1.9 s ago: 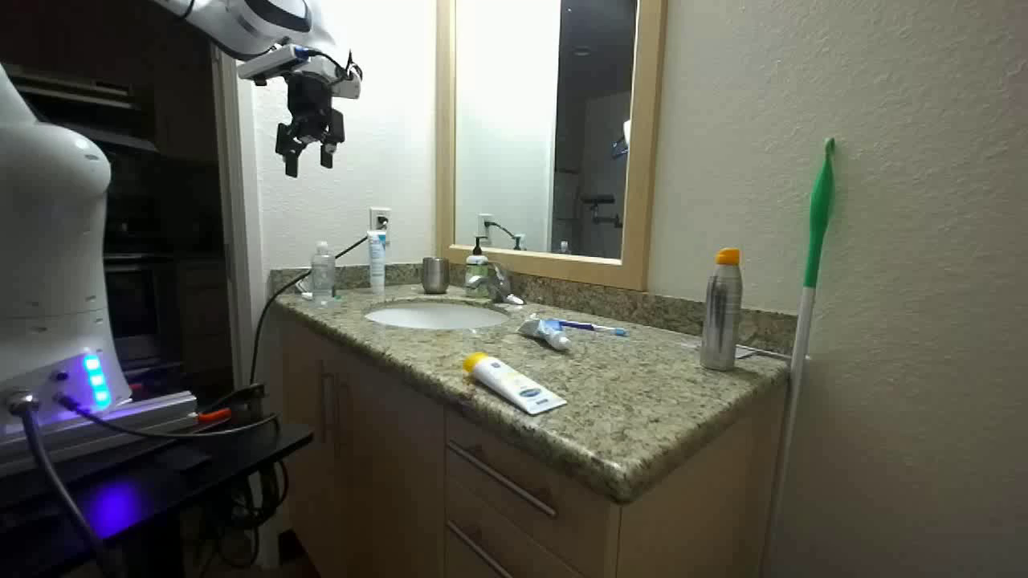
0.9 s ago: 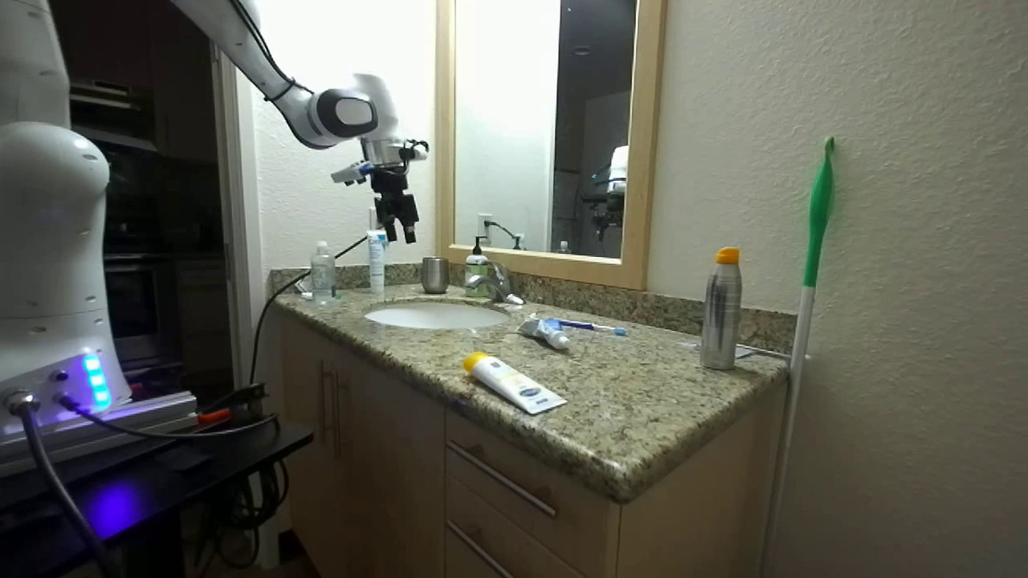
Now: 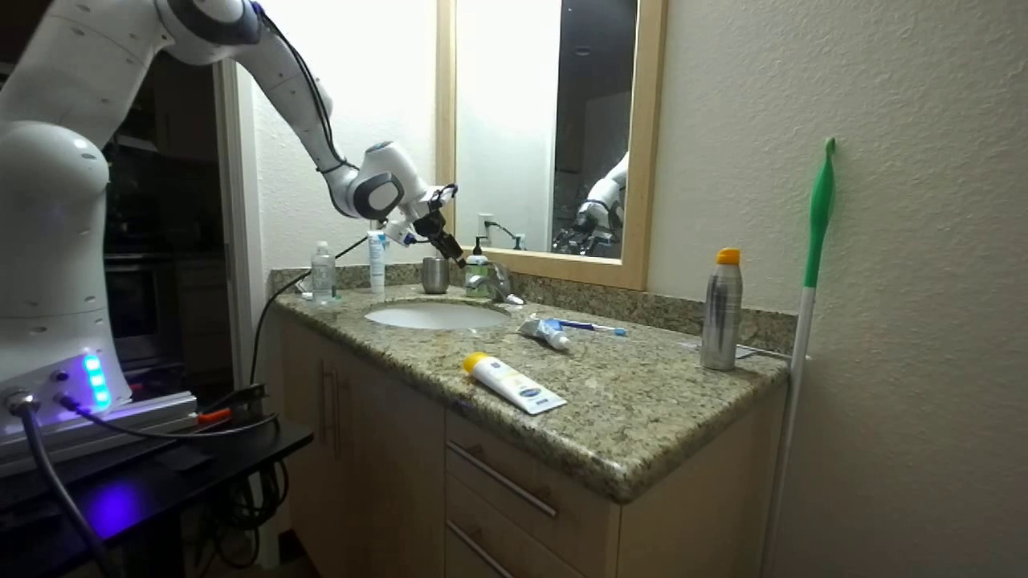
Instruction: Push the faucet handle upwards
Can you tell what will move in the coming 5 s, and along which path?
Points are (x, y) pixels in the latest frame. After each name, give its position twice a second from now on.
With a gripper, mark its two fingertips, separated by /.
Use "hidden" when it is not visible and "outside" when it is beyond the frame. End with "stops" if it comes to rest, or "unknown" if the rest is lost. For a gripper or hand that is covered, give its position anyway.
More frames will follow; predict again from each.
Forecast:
gripper: (463, 265)/(448, 258) (475, 269)/(460, 261) (482, 264)/(467, 257) (494, 260)/(484, 255) (484, 273)/(475, 264) (479, 278)/(470, 268) (486, 264)/(481, 259) (488, 261)/(485, 257) (490, 197)/(487, 190) (471, 209)/(466, 194) (462, 240)/(458, 227)

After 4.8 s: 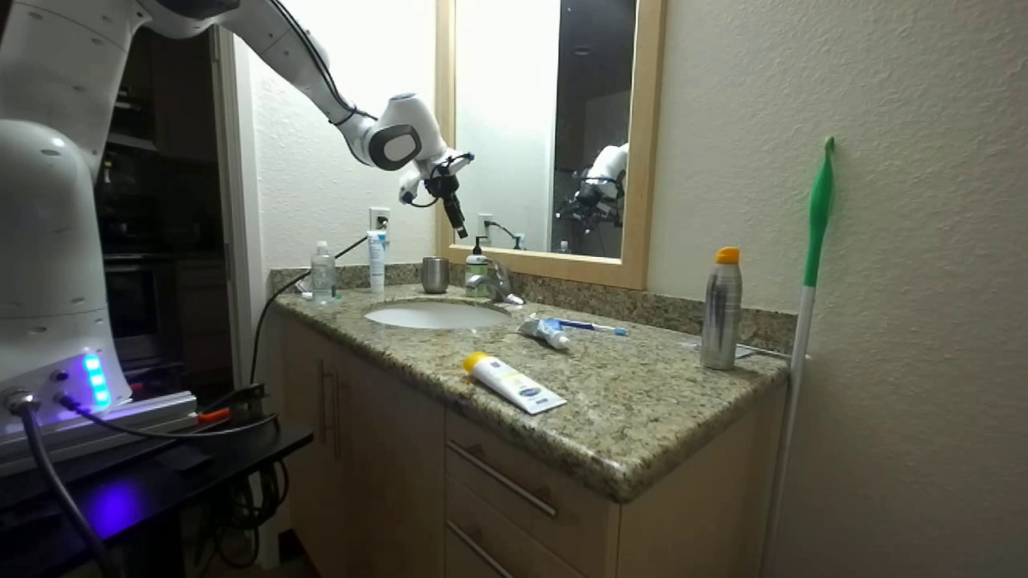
gripper: (465, 236)/(461, 222) (476, 240)/(467, 230) (485, 256)/(474, 248) (481, 265)/(469, 257) (479, 266)/(471, 260) (480, 257)/(477, 255) (491, 249)/(489, 248) (479, 264)/(472, 258) (474, 253)/(464, 243) (479, 258)/(469, 248) (482, 265)/(471, 255)

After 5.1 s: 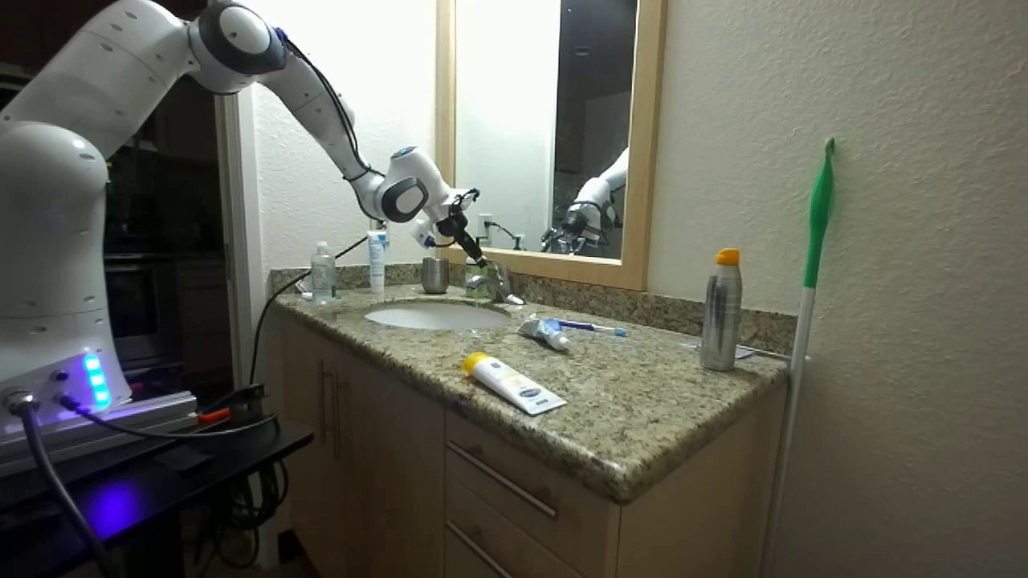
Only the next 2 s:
gripper: (483, 265)/(472, 256) (485, 263)/(480, 259) (483, 261)/(480, 257) (485, 225)/(483, 218) (458, 207)/(458, 195)

